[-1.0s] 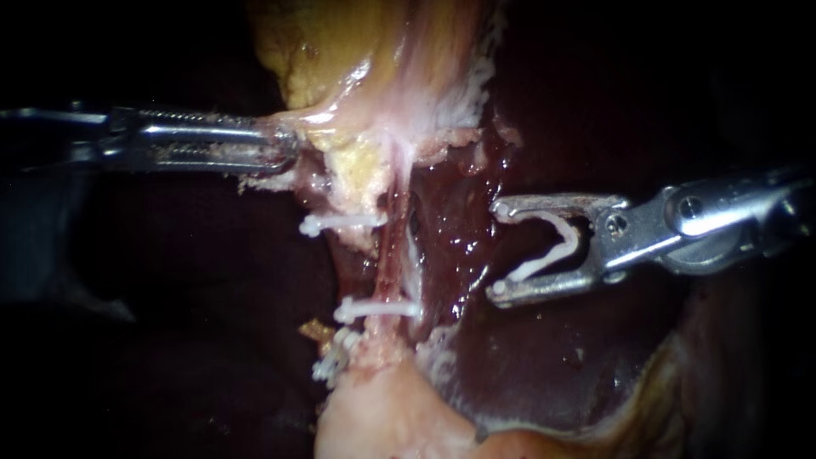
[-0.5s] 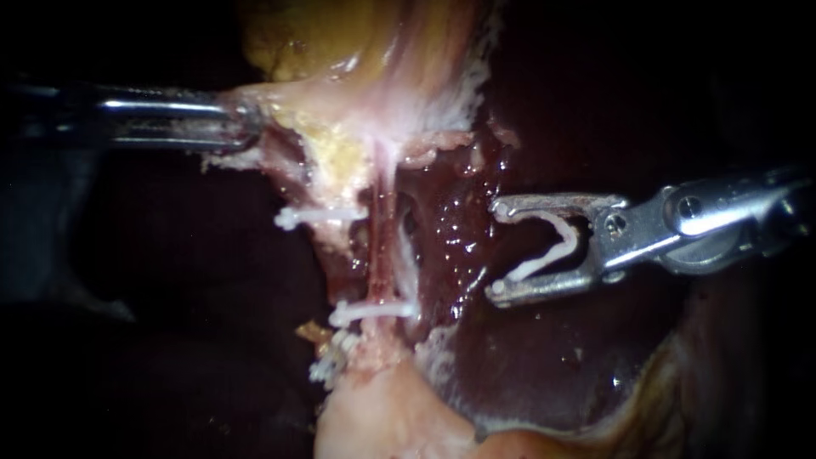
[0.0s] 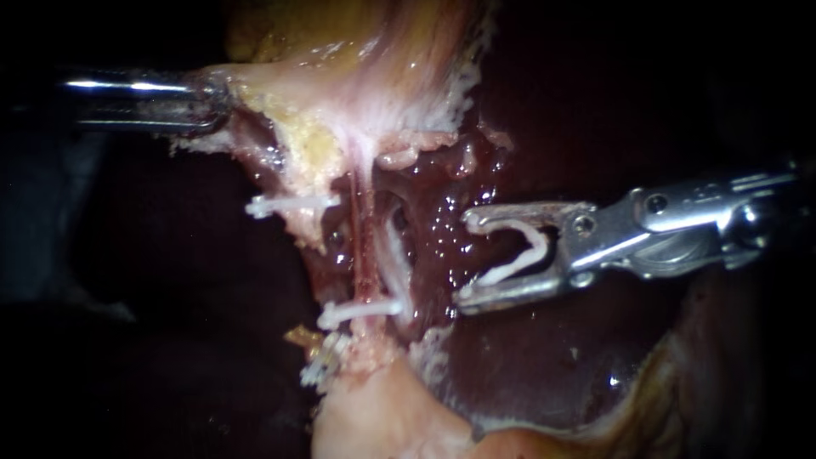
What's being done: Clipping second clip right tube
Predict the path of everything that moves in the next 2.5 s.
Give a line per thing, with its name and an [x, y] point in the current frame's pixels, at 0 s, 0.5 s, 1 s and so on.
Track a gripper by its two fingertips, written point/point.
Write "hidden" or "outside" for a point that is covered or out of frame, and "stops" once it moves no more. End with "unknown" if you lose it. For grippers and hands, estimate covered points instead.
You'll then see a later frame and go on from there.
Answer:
white surgical clip: [514, 254] [411, 279] [376, 296] [355, 318] [341, 330] [327, 341]
thin red tube: [365, 244] [365, 244] [362, 246] [351, 253] [347, 261] [342, 268]
right gripper: [464, 219]/[455, 302] [380, 250]/[354, 329] [341, 267]/[323, 341] [311, 292]/[303, 361] [295, 312]/[290, 364] [279, 332]/[276, 366]

